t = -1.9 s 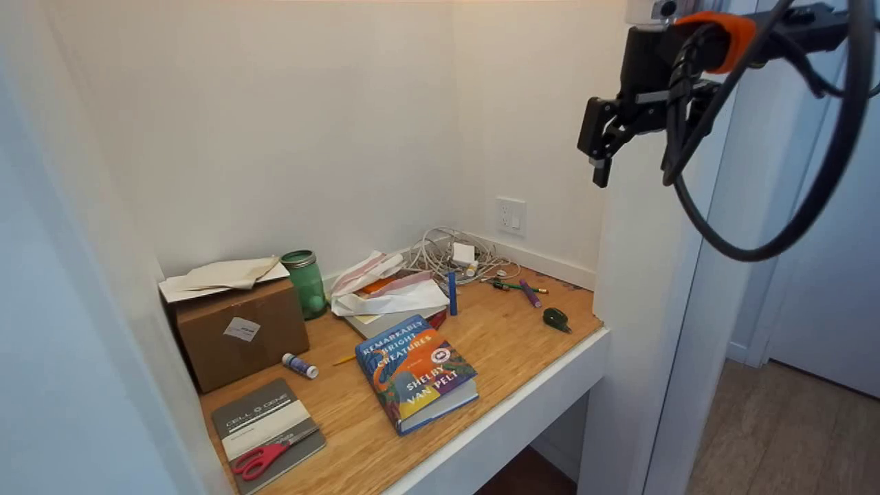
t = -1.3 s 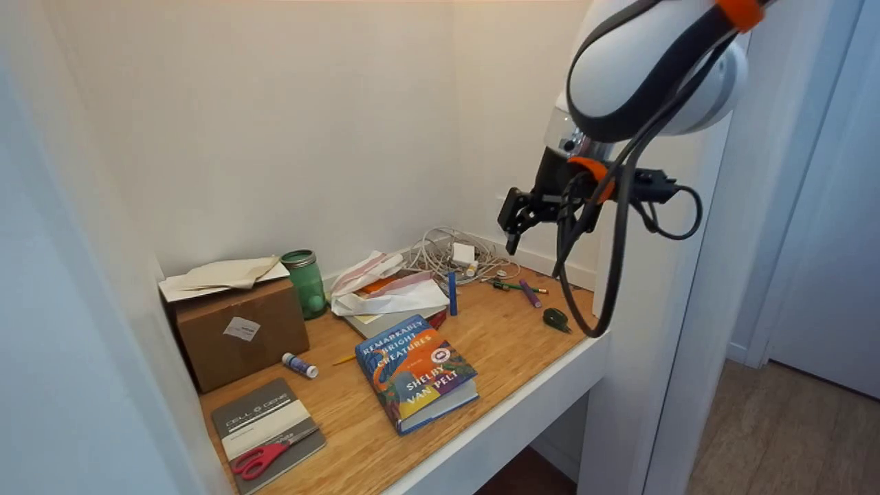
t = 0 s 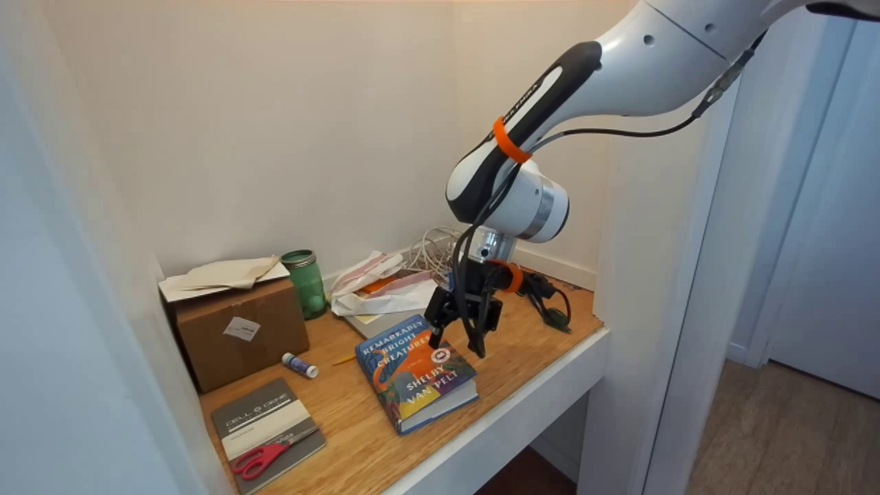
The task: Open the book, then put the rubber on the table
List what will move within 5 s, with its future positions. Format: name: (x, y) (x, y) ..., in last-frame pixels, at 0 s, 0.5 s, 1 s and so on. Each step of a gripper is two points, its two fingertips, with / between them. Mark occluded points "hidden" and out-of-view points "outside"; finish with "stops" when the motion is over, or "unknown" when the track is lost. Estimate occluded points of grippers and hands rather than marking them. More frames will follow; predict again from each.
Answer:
colorful hardcover book: (415, 374) (415, 374) (415, 374) (414, 373) (412, 372) (410, 372) (408, 374) (406, 377) (406, 377) (406, 377) (397, 378)
gripper: (472, 349)/(436, 347) (467, 358)/(431, 355) (466, 360)/(431, 357) (472, 367)/(436, 363) (458, 359)/(422, 354) (430, 346)/(393, 338) (390, 339)/(352, 327) (362, 364)/(324, 352) (337, 394)/(299, 382) (363, 352)/(331, 352) (370, 329)/(340, 331)

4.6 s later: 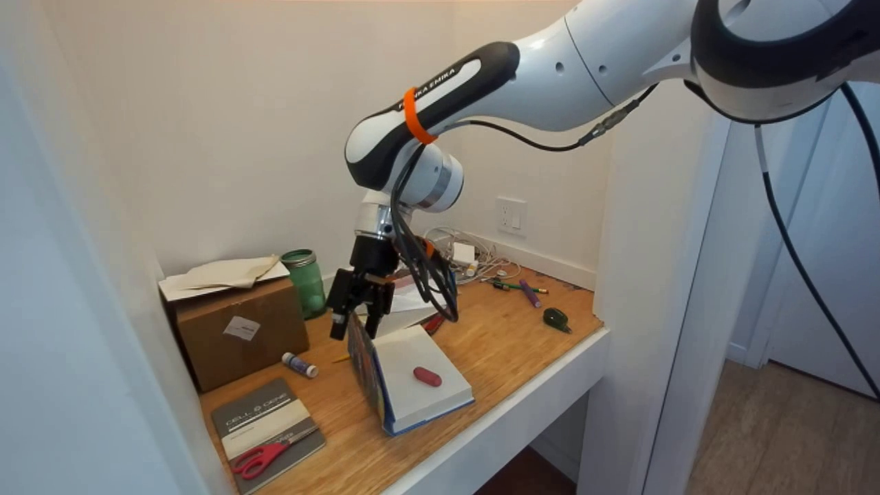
colorful hardcover book: (406, 377) (395, 378) (385, 380) (375, 386) (369, 390) stops
gripper: (370, 339)/(340, 340) (364, 331)/(333, 333) (339, 371)/(307, 379) (330, 415)/(300, 437) (335, 426)/(308, 454) (332, 388)/(304, 411) (366, 333)/(343, 353) (424, 327)/(405, 352) (443, 352)/(422, 380) (443, 361)/(420, 388) (437, 370)/(427, 383)

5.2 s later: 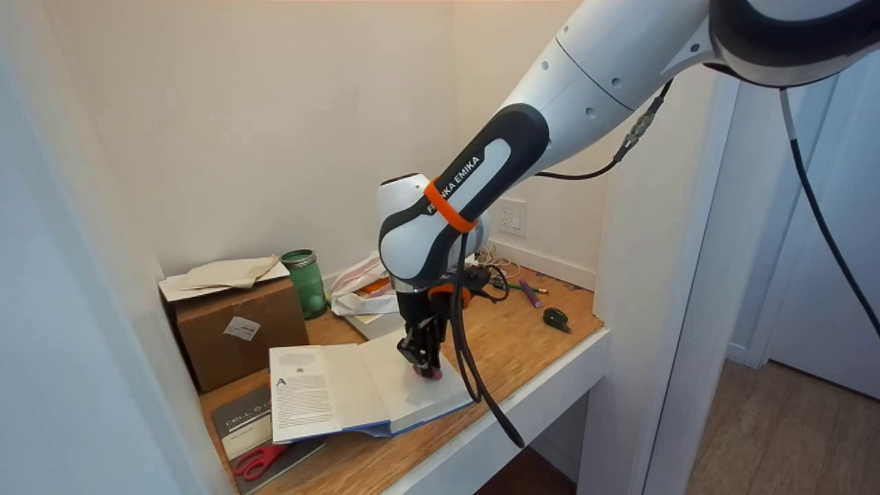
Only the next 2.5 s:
pink rubber eraser: (428, 371) (450, 334) (499, 333) (502, 348) (505, 362) (505, 362)
gripper: (435, 367)/(429, 373) (458, 323)/(452, 329) (504, 331)/(497, 337) (512, 357)/(505, 363) (506, 328)/(485, 344) (484, 265)/(450, 282)

